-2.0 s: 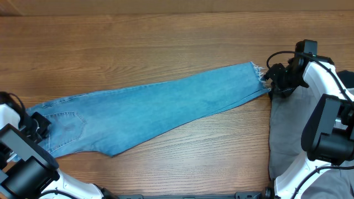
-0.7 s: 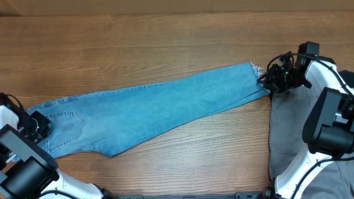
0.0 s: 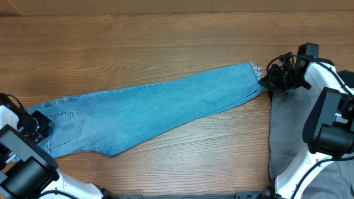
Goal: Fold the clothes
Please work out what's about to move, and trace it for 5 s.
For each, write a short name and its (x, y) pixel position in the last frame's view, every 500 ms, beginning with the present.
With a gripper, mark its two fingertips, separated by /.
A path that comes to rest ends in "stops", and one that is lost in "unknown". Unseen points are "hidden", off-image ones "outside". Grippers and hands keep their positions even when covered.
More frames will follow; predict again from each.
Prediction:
robot's left gripper: (47, 135)/(49, 132) (46, 136)/(53, 128) (46, 136)/(53, 128) (46, 136)/(53, 127) (46, 137)/(54, 128) (46, 138)/(54, 128) (46, 138)/(55, 128) (47, 139)/(59, 123) (47, 139)/(60, 122) (47, 139)/(60, 122) (52, 139)/(65, 122)
robot's right gripper: (259, 83)/(259, 83) (257, 79)/(262, 84) (258, 86)/(262, 90) (272, 80)/(277, 85) (256, 86)/(261, 92) (255, 87)/(259, 93) (256, 85)/(257, 87) (256, 75)/(256, 75) (264, 84)/(273, 91) (262, 76)/(269, 81) (254, 77)/(261, 81)

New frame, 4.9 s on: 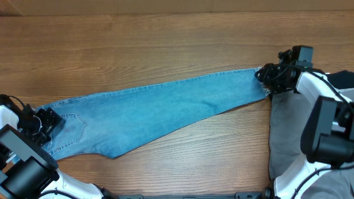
blue jeans: (142, 113) (142, 113) (142, 113) (142, 113) (143, 112) (147, 112) (150, 111) (211, 105) (187, 108) (175, 111) (172, 112)
robot's left gripper: (51, 138)/(64, 122) (53, 139)/(66, 122) (53, 139)/(66, 122) (53, 138)/(66, 121) (54, 135)/(66, 120) (48, 118)/(58, 107) (37, 112)/(51, 98) (45, 107)/(57, 93) (48, 107)/(59, 93) stops
robot's right gripper: (255, 75)/(263, 81) (256, 77)/(256, 77) (256, 66)/(256, 66) (255, 74)/(263, 81) (259, 89)/(267, 98) (258, 85)/(259, 86) (285, 71)/(285, 71) (303, 46)/(303, 46) (196, 67)/(196, 67) (146, 95)/(146, 95) (117, 112)/(132, 105)

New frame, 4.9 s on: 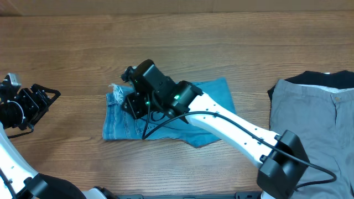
blue jeans: (171, 112) (174, 112) (174, 112) (174, 112) (170, 113) (168, 114) (169, 115) (160, 115) (133, 114) (123, 115) (127, 117)
robot's left gripper: (48, 107)/(59, 93) (48, 108)/(60, 93) (86, 109)/(99, 100) (121, 118)/(128, 117) (96, 119)/(114, 110) (92, 129)/(112, 118) (105, 119)/(117, 112) (114, 124)/(115, 123) (77, 95)/(78, 95) (102, 90)/(103, 90) (127, 100)/(136, 100)
robot's right gripper: (123, 108)/(128, 106) (144, 100)/(158, 96) (218, 94)/(221, 95) (221, 116)/(224, 117) (222, 117)/(224, 118) (222, 117)/(225, 118) (222, 117)/(225, 119) (224, 118)/(225, 119) (221, 114)/(223, 115) (220, 112)/(222, 113) (220, 110)/(222, 111)

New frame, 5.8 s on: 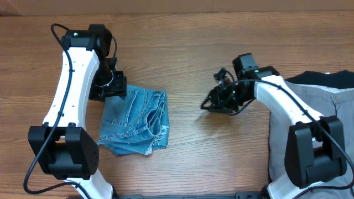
blue jeans: (134, 121) (134, 121) (134, 121) (134, 121) (138, 121) (141, 122) stops
robot's left gripper: (105, 100)/(124, 98) (104, 100)/(125, 99) (104, 101)/(125, 99) (105, 99)/(125, 98) (115, 119)/(127, 119) (116, 127)/(134, 126) (149, 85)/(152, 85) (161, 94)/(163, 94) (137, 81)/(145, 80) (121, 107)/(129, 106) (115, 119)/(130, 115)
robot's right gripper: (201, 108)/(208, 110) (153, 128)/(156, 128) (162, 144)/(163, 144) (158, 128)/(171, 127) (164, 136)/(164, 136) (184, 130)/(189, 131) (168, 136)/(178, 136) (171, 140)/(171, 140) (179, 125)/(187, 127) (169, 112)/(170, 112) (172, 128)/(172, 128)

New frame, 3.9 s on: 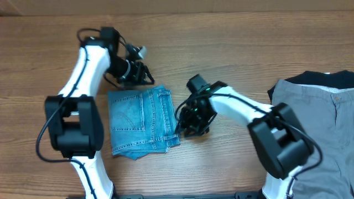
blue jeans: (143, 122) (143, 122) (143, 122) (142, 121) (140, 119) (139, 117) (148, 112) (154, 109) stops
robot's left gripper: (145, 83)/(153, 83) (121, 96)/(131, 95) (115, 119)/(130, 115) (108, 106)/(124, 101) (108, 87)/(125, 89) (108, 89)/(125, 91) (108, 90)/(126, 92) (109, 97)/(130, 98) (110, 96)/(131, 97) (108, 94)/(129, 96) (124, 101)/(141, 102)
robot's right gripper: (176, 133)/(184, 136) (171, 111)/(172, 111) (171, 128)/(171, 128) (185, 112)/(189, 114) (170, 122)/(175, 123) (165, 144)/(168, 145) (190, 96)/(191, 96) (204, 96)/(205, 97) (171, 118)/(173, 119) (174, 124)/(174, 124) (174, 124)/(174, 124)

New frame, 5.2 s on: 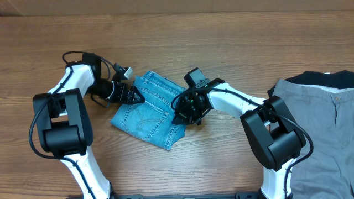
blue jeans: (154, 109) (154, 112) (147, 100) (106, 61) (82, 57) (78, 59) (78, 61) (77, 62) (86, 62) (94, 61) (95, 61)
robot's left gripper: (130, 100)/(143, 101) (143, 110)/(146, 110) (137, 98)/(139, 98) (96, 60)/(98, 60) (66, 56)/(68, 55) (39, 68)/(54, 55) (50, 65)/(53, 62) (71, 85)/(71, 85) (103, 80)/(103, 80) (82, 64)/(82, 63) (78, 82)/(78, 82)
robot's right gripper: (174, 124)/(174, 124) (175, 124)/(175, 125) (184, 119)/(185, 120) (192, 107)/(193, 108) (193, 109)/(194, 109) stops

